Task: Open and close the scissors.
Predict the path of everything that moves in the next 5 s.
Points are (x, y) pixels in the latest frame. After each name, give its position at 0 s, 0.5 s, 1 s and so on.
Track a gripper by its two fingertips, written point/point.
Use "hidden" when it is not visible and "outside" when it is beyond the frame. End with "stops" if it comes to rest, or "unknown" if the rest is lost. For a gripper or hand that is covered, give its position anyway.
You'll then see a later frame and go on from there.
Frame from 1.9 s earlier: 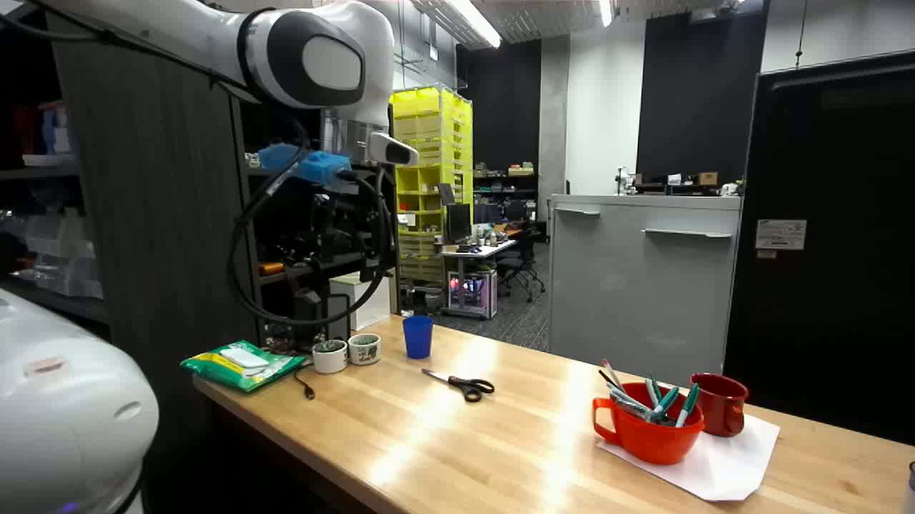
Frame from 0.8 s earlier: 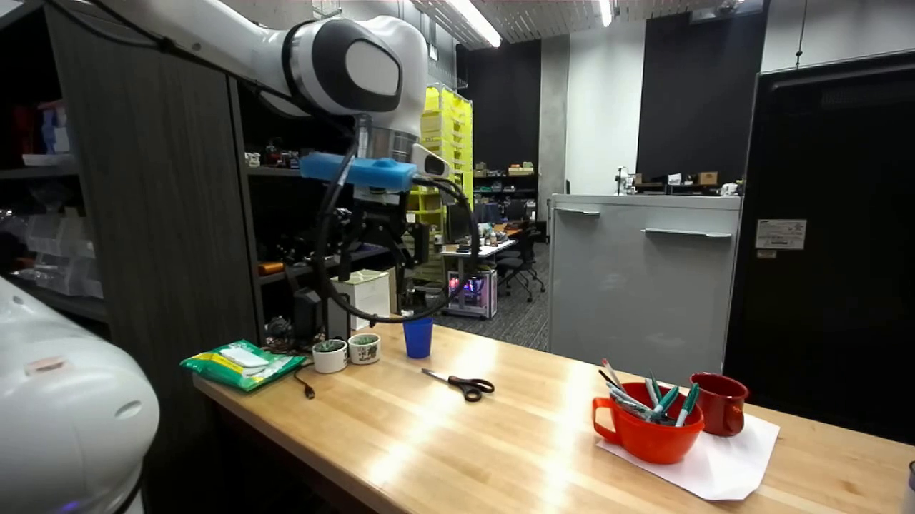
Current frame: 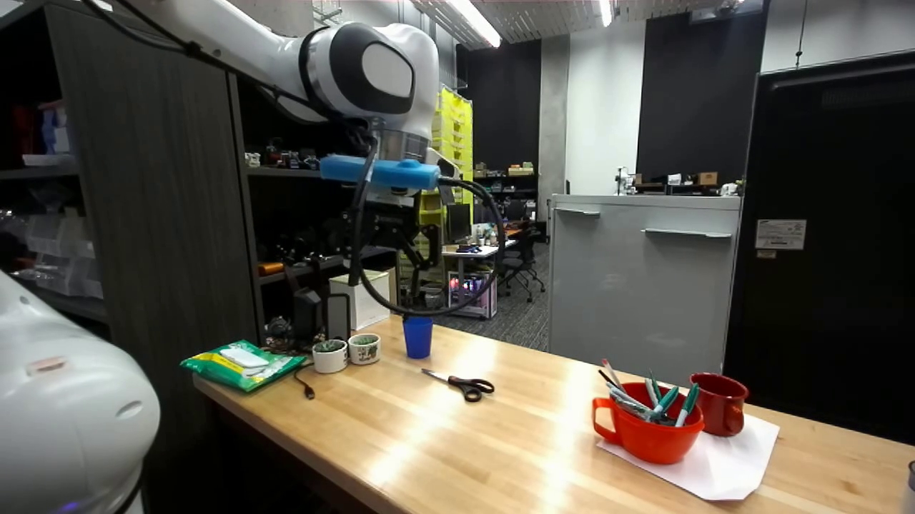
gripper: (413, 298)/(357, 289) (468, 294)/(415, 297) (480, 298)/(429, 300) (483, 296)/(433, 299) (488, 291)/(448, 299) (489, 294)/(449, 302) (497, 310)/(469, 325) (485, 346)/(462, 363) (482, 353)/(459, 369) (481, 360)/(459, 376) (481, 369)/(460, 385)

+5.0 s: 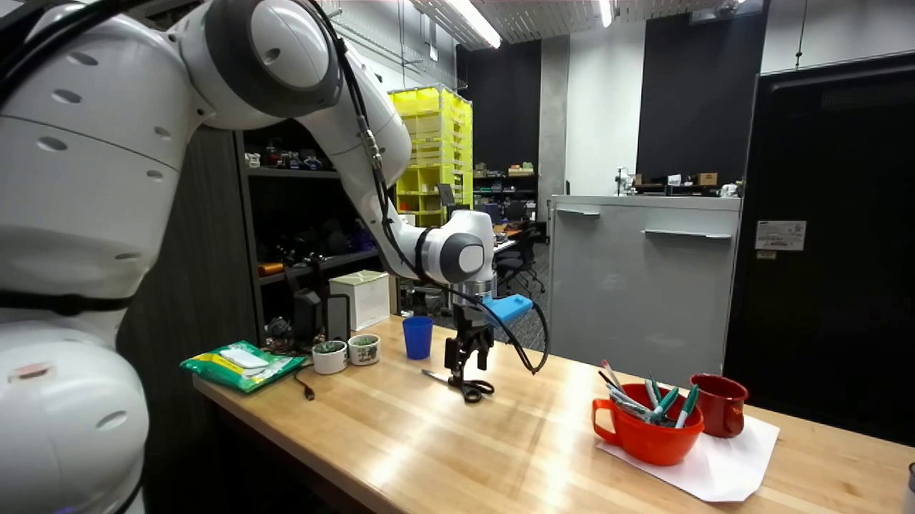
gripper: (481, 369)/(460, 385) (483, 372)/(464, 388) (481, 380)/(470, 390) stops

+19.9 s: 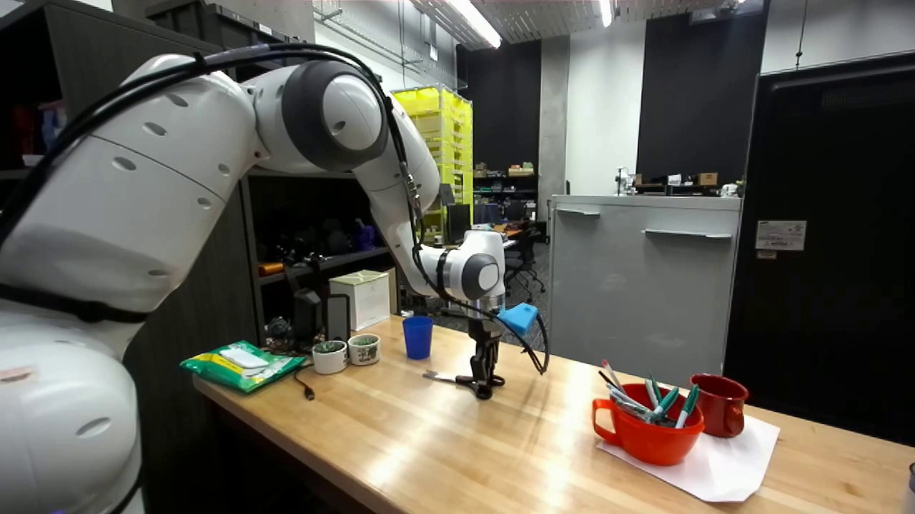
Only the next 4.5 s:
gripper: (489, 385)/(484, 393) (489, 386)/(486, 391) (489, 386)/(485, 392) (489, 386)/(484, 395) (489, 386)/(485, 393) (489, 387)/(485, 393) (488, 387)/(484, 393) (482, 386)/(478, 391) (478, 374)/(475, 377) (475, 359)/(472, 361)

